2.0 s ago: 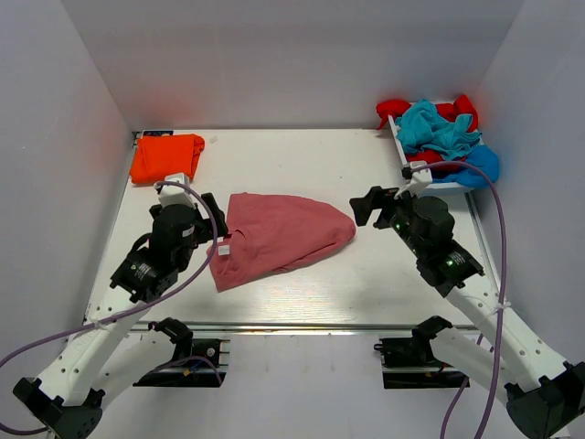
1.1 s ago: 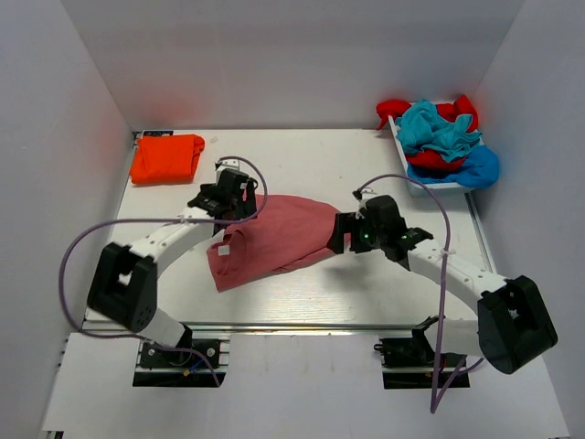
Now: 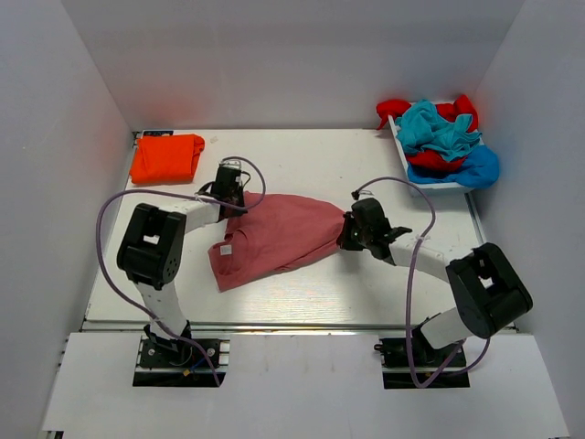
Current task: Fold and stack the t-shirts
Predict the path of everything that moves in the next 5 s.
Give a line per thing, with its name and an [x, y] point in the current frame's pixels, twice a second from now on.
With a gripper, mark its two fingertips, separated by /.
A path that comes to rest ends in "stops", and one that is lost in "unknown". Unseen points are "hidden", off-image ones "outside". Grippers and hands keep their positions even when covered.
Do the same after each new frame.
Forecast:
dusty pink t-shirt: [274, 238] [289, 234] [319, 236] [321, 237] [321, 234] [311, 186] [309, 165] [294, 183] [300, 210] [299, 221] [292, 215]
robot's left gripper: [239, 209]/[239, 209] [227, 164]/[227, 164] [250, 185]/[276, 189] [296, 198]/[311, 203] [297, 196]/[297, 196] [243, 120]/[243, 120] [176, 101]/[176, 101] [128, 96]/[128, 96] [183, 113]/[183, 113] [225, 167]/[225, 167] [197, 154]/[224, 150]
robot's right gripper: [339, 240]/[339, 240] [349, 204]/[349, 204] [359, 208]/[359, 208] [364, 216]/[364, 216] [368, 216]/[368, 216] [384, 185]/[384, 185] [412, 122]/[412, 122] [447, 140]/[447, 140] [394, 148]/[394, 148] [336, 176]/[336, 176] [316, 158]/[341, 149]

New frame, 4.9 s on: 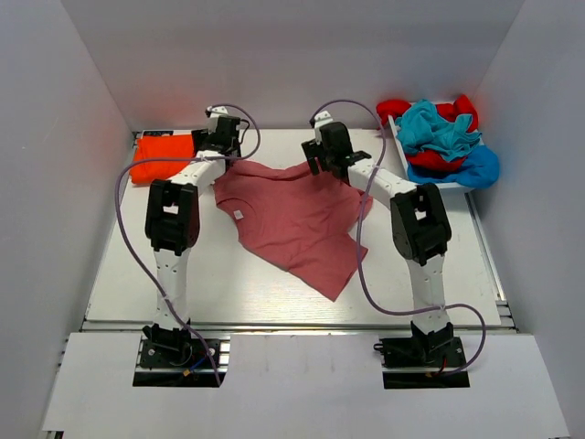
dusty pink t-shirt: [292, 215] [292, 215] [292, 215] [292, 215] [292, 215] [283, 205] [275, 201] [274, 201] [275, 201] [295, 188] [312, 180]
robot's left gripper: [199, 155]/[226, 150] [208, 152]/[238, 147] [310, 239]/[335, 251] [324, 284]/[344, 305] [331, 284]/[331, 284] [259, 252]/[259, 252] [244, 225]/[244, 225] [246, 224]/[246, 224] [236, 222]/[236, 222] [201, 174]/[201, 174] [62, 76]/[62, 76]
robot's right gripper: [315, 162]/[339, 152] [342, 163]/[372, 162] [384, 207]/[414, 216] [401, 203]/[431, 215] [401, 203]/[430, 216] [374, 218]/[402, 223] [340, 239]/[365, 237] [322, 243]/[343, 243] [345, 231]/[345, 231] [400, 165]/[400, 165] [522, 70]/[522, 70]

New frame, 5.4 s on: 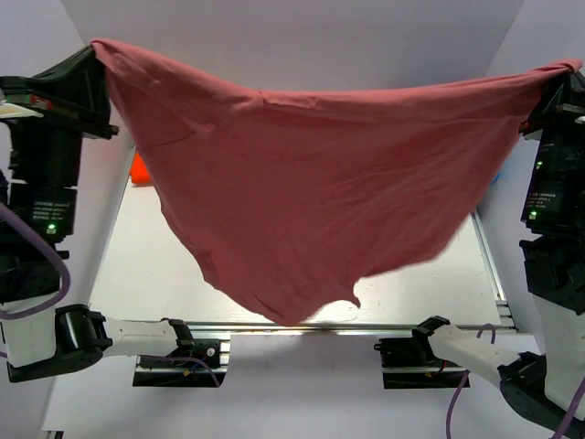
dusty pink t-shirt: [320, 178] [309, 174] [267, 172] [240, 187] [262, 207] [286, 225] [297, 220] [296, 201] [272, 184] [254, 203] [257, 242]
robot's left gripper: [97, 49]/[97, 49] [106, 52]/[106, 52] [58, 58]/[58, 58] [30, 59]/[30, 59] [141, 76]/[141, 76] [194, 111]/[194, 111] [200, 112]/[200, 112] [144, 113]/[144, 113] [102, 106]/[102, 106] outside [61, 101]/[61, 101]
robot's right gripper: [567, 65]/[567, 65] [565, 86]/[565, 86] [485, 115]/[485, 115] [457, 151]/[457, 151] [428, 160]/[428, 160] [401, 177]/[401, 177] [402, 180]/[402, 180] [440, 158]/[440, 158] [452, 146]/[452, 146] [477, 165]/[477, 165] [452, 161]/[452, 161]

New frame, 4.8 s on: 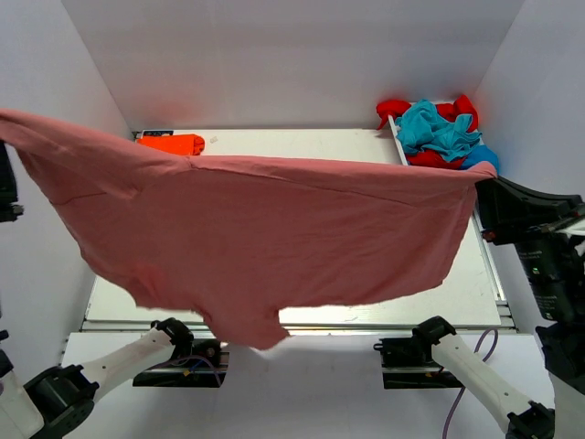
dusty pink t-shirt: [239, 231] [281, 257] [290, 249] [293, 241] [294, 230] [294, 230] [294, 230] [294, 228] [293, 220] [293, 213] [292, 210]
robot's left gripper: outside [173, 116]/[173, 116] [202, 141]/[202, 141] [201, 137]/[201, 137] [196, 129]/[222, 121] [215, 176]/[243, 172] [224, 214]/[251, 209] [247, 179]/[271, 175] [261, 157]/[283, 157] [240, 170]/[266, 170] [224, 288]/[250, 279]
robot's right gripper: [477, 168]/[477, 168] [405, 172]/[405, 172] [379, 191]/[379, 191] [371, 163]/[371, 163] [354, 138]/[380, 141] [354, 190]/[380, 193] [356, 216]/[380, 224] [361, 213]/[384, 223] [361, 212]/[385, 220] [371, 199]/[396, 208] [382, 226]/[406, 241]

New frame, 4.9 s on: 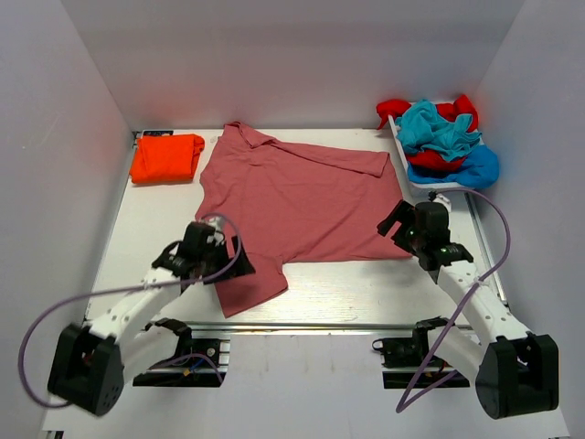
dusty pink t-shirt: [292, 210] [292, 210] [292, 210] [292, 210] [292, 210] [292, 210] [295, 210] [300, 218] [302, 209] [303, 199] [302, 192]
robot's left gripper: [228, 278]/[254, 271] [213, 326]/[240, 315] [225, 326]/[240, 320] [223, 303]/[245, 296] [221, 312]/[233, 309] [234, 308]/[234, 308] [244, 290]/[244, 290] [242, 302]/[242, 302] [263, 234]/[263, 234] [254, 188]/[254, 188] [250, 165]/[250, 165]
robot's right gripper: [380, 225]/[403, 239] [383, 231]/[407, 247] [385, 240]/[409, 256] [383, 245]/[407, 259] [385, 245]/[408, 260] [392, 243]/[406, 252] [400, 247]/[400, 247] [404, 268]/[404, 268] [402, 248]/[402, 248] [403, 227]/[403, 227] [403, 206]/[403, 206]

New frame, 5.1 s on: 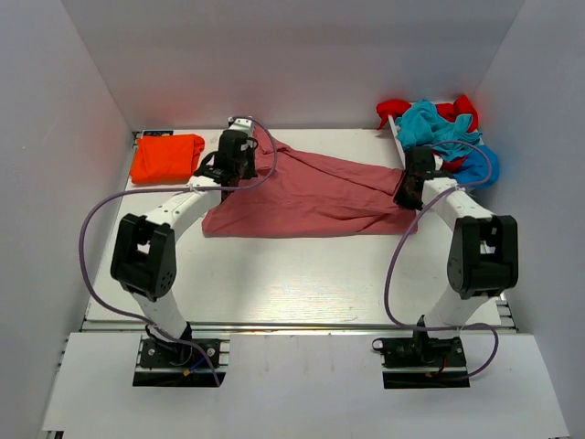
dusty pink t-shirt: [302, 191] [301, 190] [300, 189] [300, 188] [300, 188] [301, 188] [302, 188] [291, 216] [290, 240] stops
robot's left gripper: [249, 165]/[249, 165] [244, 159]/[244, 159] [235, 157]/[240, 155] [219, 167]/[245, 158] [220, 198]/[247, 191] [220, 207]/[247, 200] [224, 219]/[249, 210] [206, 256]/[232, 243] [200, 271]/[226, 255] [204, 198]/[230, 185] [205, 189]/[230, 177]
robot's right gripper: [403, 205]/[403, 205] [393, 193]/[411, 201] [378, 191]/[403, 199] [364, 197]/[389, 201] [362, 180]/[387, 185] [364, 189]/[389, 193] [364, 213]/[389, 218] [365, 236]/[388, 244] [365, 258]/[389, 264] [366, 216]/[391, 222] [366, 218]/[391, 225]

